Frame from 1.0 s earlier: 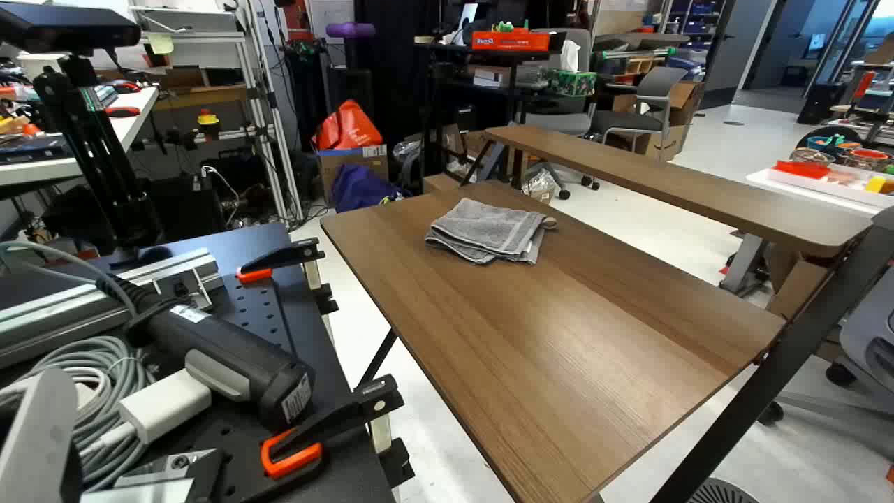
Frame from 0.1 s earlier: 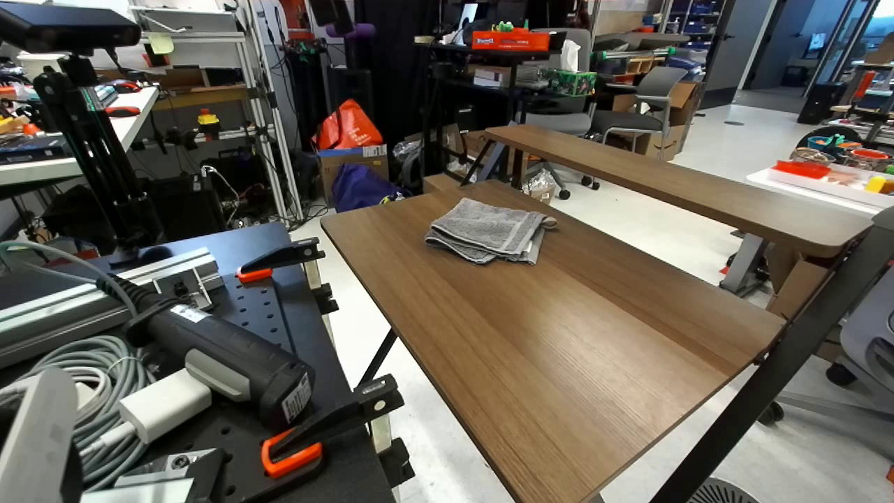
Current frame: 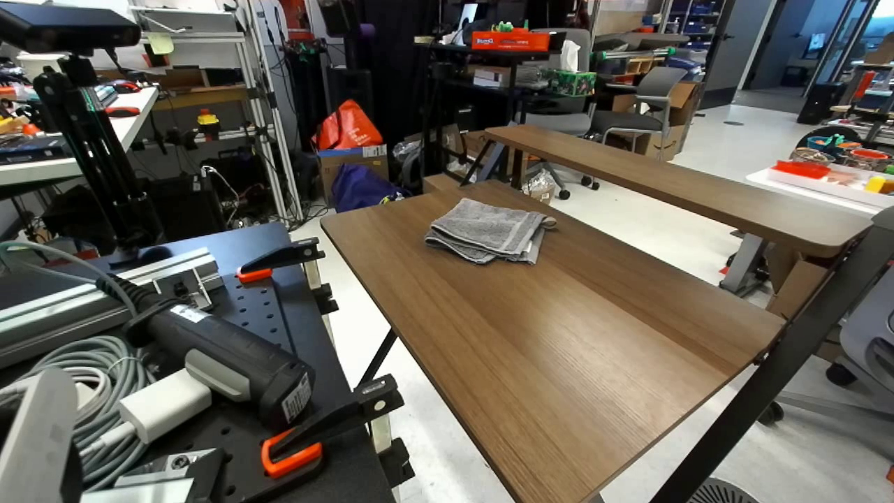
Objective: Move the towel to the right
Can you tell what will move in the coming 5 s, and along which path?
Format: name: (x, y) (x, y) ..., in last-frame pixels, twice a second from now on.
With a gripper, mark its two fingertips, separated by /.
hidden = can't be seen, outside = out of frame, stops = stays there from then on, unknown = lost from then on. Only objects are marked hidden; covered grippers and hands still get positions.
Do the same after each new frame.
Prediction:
gray folded towel: (489, 231) (489, 231) (489, 231) (489, 231) (489, 231) (490, 231) (491, 234) (500, 242) (524, 268) (550, 313) (563, 351)
black robot gripper: (358, 39)/(353, 36) (425, 73)/(424, 68) (455, 134)/(454, 129) (465, 169)/(465, 164) (475, 203)/(476, 199) (484, 230)/(485, 225) (489, 240)/(490, 235) (499, 252)/(499, 246) (520, 279)/(522, 272) (542, 326)/(544, 317) (548, 363)/(550, 352)

